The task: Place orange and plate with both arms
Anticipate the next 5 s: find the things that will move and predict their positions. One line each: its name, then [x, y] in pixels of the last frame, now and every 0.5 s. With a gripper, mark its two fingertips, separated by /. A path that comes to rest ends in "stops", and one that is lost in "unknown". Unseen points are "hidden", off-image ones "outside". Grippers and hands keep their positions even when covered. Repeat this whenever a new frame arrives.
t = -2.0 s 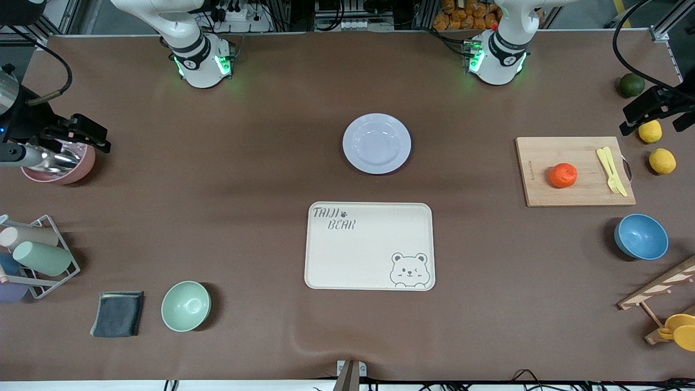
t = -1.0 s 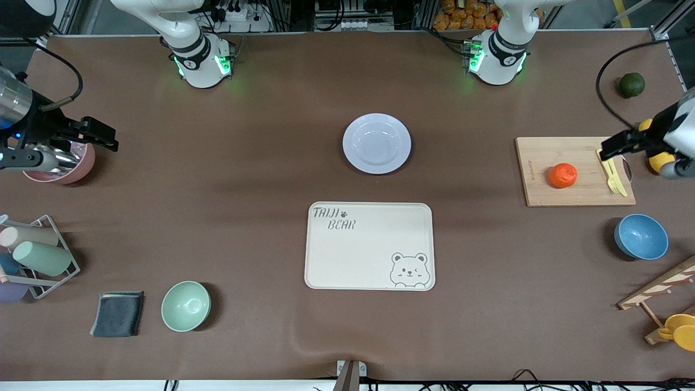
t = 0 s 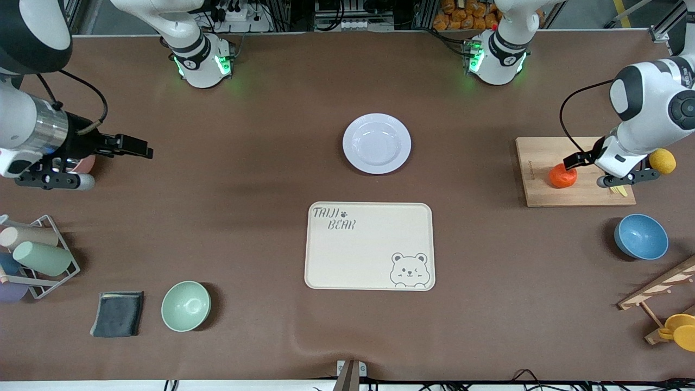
orange: [563, 175] [563, 175] [563, 175] [563, 175] [558, 180] [532, 186] [467, 179] [414, 163] hidden hidden hidden
robot's left gripper: [569, 168]/[600, 162] [561, 173]/[590, 168] [557, 176]/[585, 170] [553, 176]/[580, 171] [551, 178]/[571, 174] [524, 188]/[545, 187] [456, 179]/[478, 175] [393, 161]/[413, 153] [365, 146]/[383, 137] [364, 148]/[386, 136] [369, 171]/[393, 157]
robot's right gripper: [115, 153]/[150, 154] [144, 161]/[173, 164] [166, 168]/[191, 172] [191, 169]/[216, 174] [207, 165]/[230, 171] [224, 166]/[246, 173] [236, 169]/[256, 177] [248, 168]/[265, 173] [254, 169]/[268, 172] [270, 168]/[286, 169] [292, 164]/[306, 163]

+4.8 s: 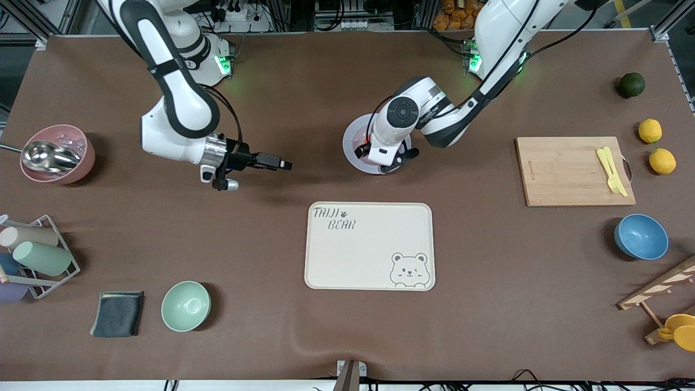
orange: hidden [376, 143] [376, 143] [376, 143] [376, 143] [376, 143] [380, 147] [391, 154] [401, 156] [402, 181] [389, 218]
pale lavender plate: [377, 143] [377, 143] [377, 143] [377, 143] [377, 143] [377, 143] [380, 144] [388, 145] [396, 146] [396, 170] [385, 206]
robot's left gripper: [363, 153]/[386, 141] [399, 201]/[425, 184] [468, 236]/[499, 220] [515, 234]/[551, 220] [552, 208]/[594, 199] [602, 170]/[649, 165] [614, 150]/[662, 144] [622, 139]/[672, 134] stops
robot's right gripper: [277, 167]/[291, 167] [302, 162]/[316, 160] [319, 157]/[330, 155] [332, 148]/[343, 146] [336, 150]/[347, 147] [344, 146]/[354, 144] [352, 145]/[358, 144] [358, 146]/[360, 146] [368, 145]/[369, 145] [371, 163]/[371, 163] [353, 202]/[354, 202]

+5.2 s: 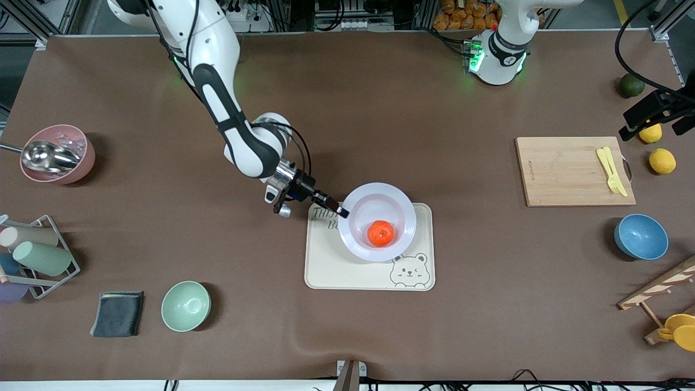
robot's left gripper: [624, 137]/[673, 131] [624, 137]/[673, 131] [622, 138]/[671, 132] [619, 138]/[668, 133] [619, 138]/[668, 133] [621, 137]/[669, 132] [621, 138]/[670, 132] [621, 137]/[670, 132] [614, 137]/[663, 132] [608, 136]/[656, 131] [607, 136]/[655, 131]
robot's right gripper: [348, 215]/[349, 215] [349, 223]/[350, 223] [350, 227]/[350, 228] [344, 229]/[348, 230] [342, 228]/[346, 229] [340, 228]/[345, 231] [334, 229]/[340, 234] [320, 229]/[328, 235] [266, 218]/[281, 228] [215, 207]/[236, 219] [166, 200]/[190, 209]

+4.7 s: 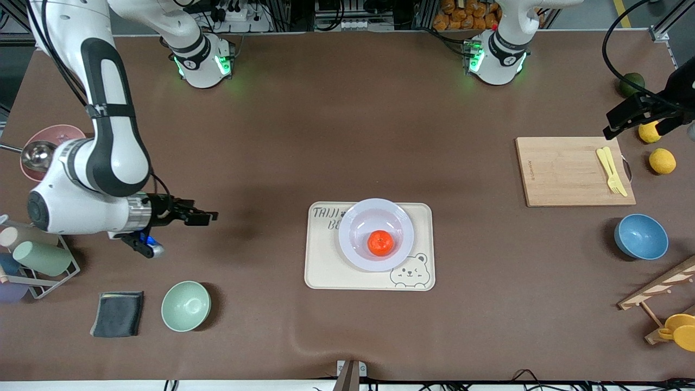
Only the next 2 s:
robot's right gripper: [195, 204]/[217, 215] [140, 195]/[165, 203] [92, 173]/[122, 178] [88, 162]/[120, 164] [69, 161]/[108, 163]

